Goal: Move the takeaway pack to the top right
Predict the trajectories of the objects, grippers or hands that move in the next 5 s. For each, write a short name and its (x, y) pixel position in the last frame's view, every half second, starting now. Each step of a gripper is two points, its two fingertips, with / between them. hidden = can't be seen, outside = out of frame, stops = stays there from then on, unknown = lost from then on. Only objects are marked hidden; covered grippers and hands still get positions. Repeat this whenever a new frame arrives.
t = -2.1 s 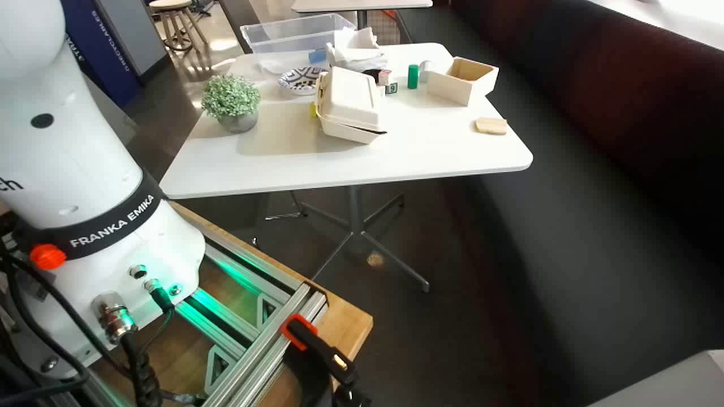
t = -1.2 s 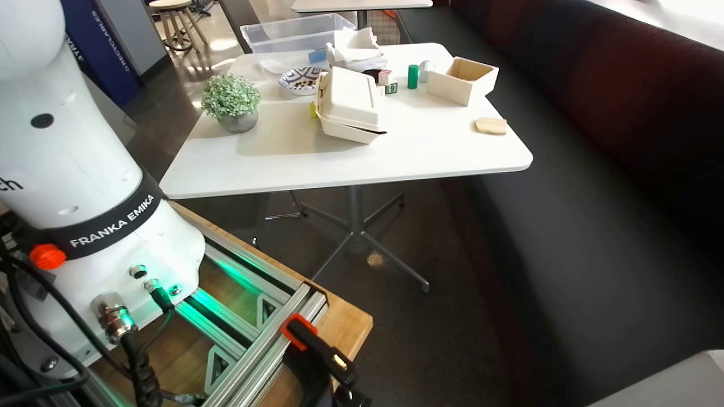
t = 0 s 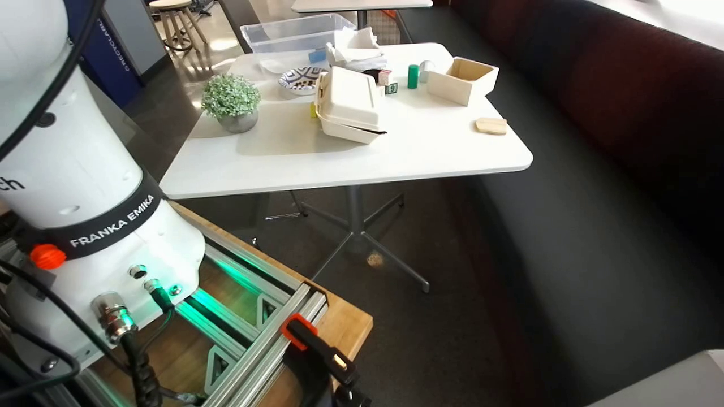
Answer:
gripper: outside (323, 5)/(308, 25) (330, 36)/(315, 56) (337, 50)/(322, 70) (339, 59)/(324, 80) (339, 66)/(325, 87) (340, 66)/(325, 88) (340, 68)/(326, 90) (342, 72)/(328, 93) (346, 73)/(332, 95) (349, 72)/(337, 95)

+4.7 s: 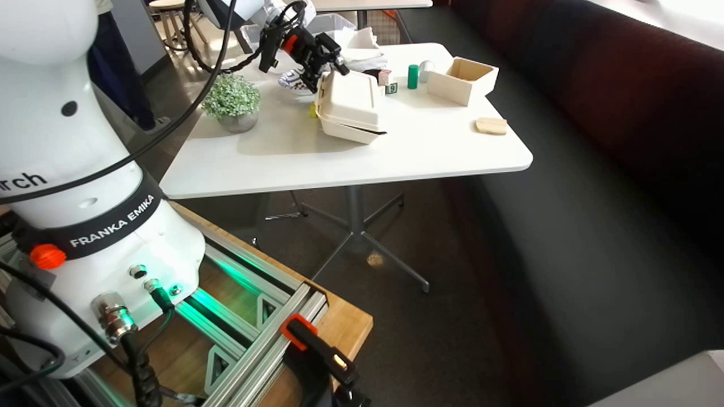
beige takeaway pack: (350, 106) (353, 104) (355, 99) (351, 81) (371, 57) (397, 33) (423, 8) (425, 4) (424, 2) (417, 1) (415, 4)
gripper: (347, 73)/(334, 96) (350, 74)/(340, 94) (350, 71)/(341, 91) (344, 51)/(339, 76) (359, 28)/(355, 55) (368, 21)/(362, 50) outside/(386, 21) outside/(393, 12) outside/(392, 13) outside/(384, 9) outside/(388, 22)

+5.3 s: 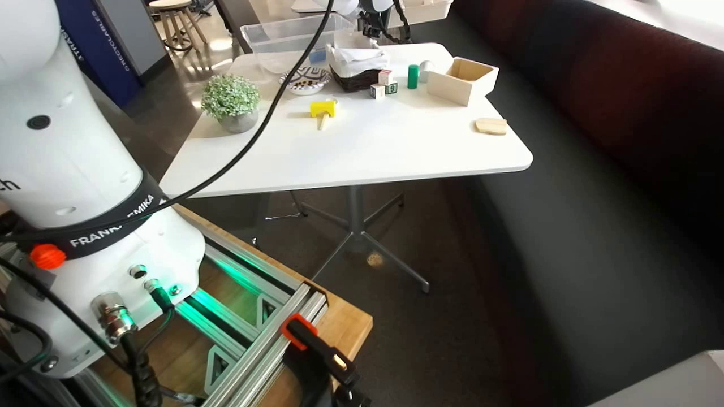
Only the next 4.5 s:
beige takeaway pack: (415, 7) (416, 14) (417, 22) (418, 30) (418, 37) (420, 43) (423, 47) stops
dark wicker basket with napkins: (358, 64) (356, 65) (355, 65) (354, 66) (353, 66) (352, 66) (351, 66) (344, 68) (330, 71) (330, 71)
patterned bowl: (304, 80) (304, 80) (303, 80) (303, 80) (303, 80) (302, 80) (300, 81) (293, 83) (279, 86) (279, 86)
gripper: (388, 3)/(384, 28) (392, 9)/(389, 33) (394, 19)/(389, 42) (394, 21)/(387, 43) (397, 18)/(389, 44) (396, 14)/(386, 42) (410, 19)/(396, 46) (391, 25)/(372, 49) (372, 12)/(351, 37) outside

